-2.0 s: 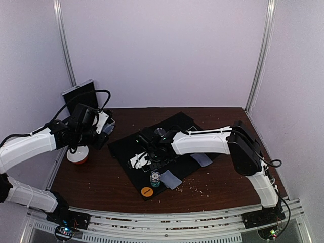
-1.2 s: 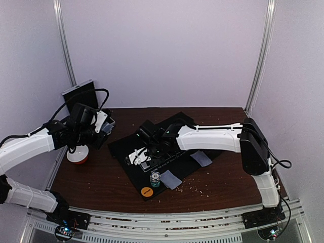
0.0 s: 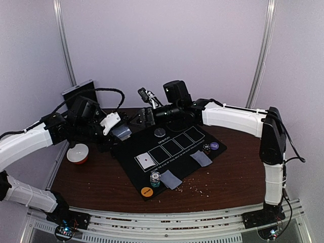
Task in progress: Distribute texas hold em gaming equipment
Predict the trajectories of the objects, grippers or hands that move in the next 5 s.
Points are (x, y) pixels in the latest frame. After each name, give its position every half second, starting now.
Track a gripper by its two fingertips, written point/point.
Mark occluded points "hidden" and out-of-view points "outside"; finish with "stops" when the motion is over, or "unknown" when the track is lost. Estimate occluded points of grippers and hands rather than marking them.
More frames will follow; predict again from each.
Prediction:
deck of blue-backed cards: (121, 133) (122, 136) (121, 136) (121, 135) (121, 135) (120, 133) (118, 131) (116, 130) stops
red face card: (121, 132) (122, 135) (121, 135) (121, 133) (123, 131) (141, 120) (155, 119) (158, 144) (158, 153) stops
red number card: hidden hidden hidden hidden (120, 135) (120, 133) (118, 131) (116, 129) stops
right gripper: (128, 121)/(132, 125) (123, 126)/(127, 130) (121, 130)/(123, 134) (123, 132)/(123, 133) (128, 129)/(129, 130) (146, 117)/(147, 119) (160, 116)/(161, 118) (162, 143)/(163, 145) (160, 154)/(162, 156) (161, 154)/(163, 156) (161, 154)/(165, 157)

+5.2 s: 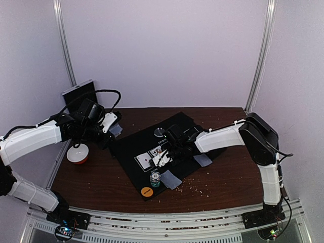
red number card: (115, 130) (115, 130) (118, 130) (121, 132) (120, 132) (119, 129) (123, 126) (135, 121) (170, 118) (172, 143) (171, 147)
right gripper: (161, 154)/(166, 157) (162, 151)/(170, 156) (148, 122)/(154, 126) (128, 123)/(132, 126) (121, 124)/(125, 128) (122, 125)/(123, 128) (128, 124)/(129, 125) (141, 119)/(142, 120) (174, 119)/(175, 120) (176, 144)/(177, 146) (174, 149)/(176, 151)

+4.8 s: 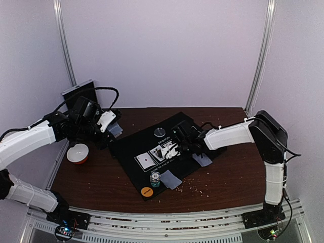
blue-backed playing card: (115, 129) (115, 129) (114, 129) (114, 130) (118, 128) (118, 129) (119, 129) (119, 130) (118, 130) (118, 128) (135, 121)
right gripper: (174, 149)/(176, 150) (174, 148)/(178, 151) (174, 148)/(180, 152) (171, 133)/(181, 139) (134, 122)/(139, 126) (126, 128)/(129, 131) (133, 125)/(135, 128) (121, 126)/(124, 130) (118, 124)/(122, 128) (121, 124)/(122, 126) (140, 119)/(140, 121)

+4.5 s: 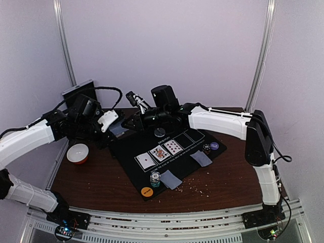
blue-backed playing card: (118, 128) (137, 121) (155, 113) (181, 118) (182, 128) (183, 139) stops
blue-backed playing card: hidden hidden (116, 125) (116, 125) (115, 126) (114, 127) (114, 127) (114, 127) (115, 127) (119, 130) (122, 132)
right gripper: (121, 125)/(122, 126) (141, 118)/(142, 120) (161, 112)/(162, 114) (187, 121)/(188, 122) (186, 130)/(187, 132) (185, 140)/(186, 141) (184, 139)/(186, 143) (183, 136)/(185, 143) (167, 118)/(171, 123) (143, 114)/(148, 118) (127, 122)/(130, 126)

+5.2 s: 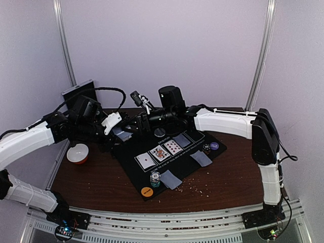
deck of blue-backed cards: (123, 133) (121, 133) (120, 132) (120, 130) (120, 129) (120, 130) (120, 131) (119, 132) (117, 140) (110, 160) (106, 174)
blue-backed playing card: (123, 132) (123, 131) (124, 128) (138, 112) (185, 112) (195, 123) (194, 130) (193, 133) stops
left gripper: (123, 129)/(119, 139) (121, 128)/(118, 139) (120, 128)/(117, 138) (120, 125)/(117, 136) (121, 125)/(117, 135) (121, 126)/(117, 137) (121, 127)/(117, 138) (120, 128)/(116, 138) (118, 136)/(115, 146) (111, 157)/(109, 166) (110, 171)/(107, 180)
right gripper: (122, 126)/(125, 130) (125, 127)/(126, 129) (127, 124)/(128, 126) (144, 110)/(144, 111) (188, 112)/(189, 113) (196, 123)/(197, 125) (196, 130)/(197, 131) (195, 129)/(197, 133) (193, 124)/(197, 130) (197, 105)/(199, 112) (202, 95)/(203, 103)

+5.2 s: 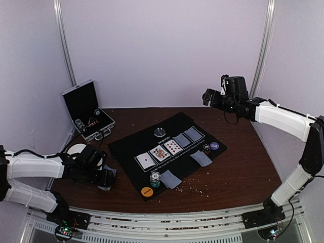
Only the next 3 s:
left gripper: (111, 174)/(108, 183) (111, 165)/(109, 176) (105, 152)/(103, 163) (87, 136)/(84, 143) (86, 140)/(79, 142) (88, 141)/(76, 143) (89, 141)/(76, 143)
right gripper: (203, 96)/(205, 104) (209, 92)/(212, 101) (222, 99)/(224, 110) (244, 124)/(243, 137) (245, 133)/(244, 147) (239, 134)/(240, 148) (239, 134)/(240, 148)

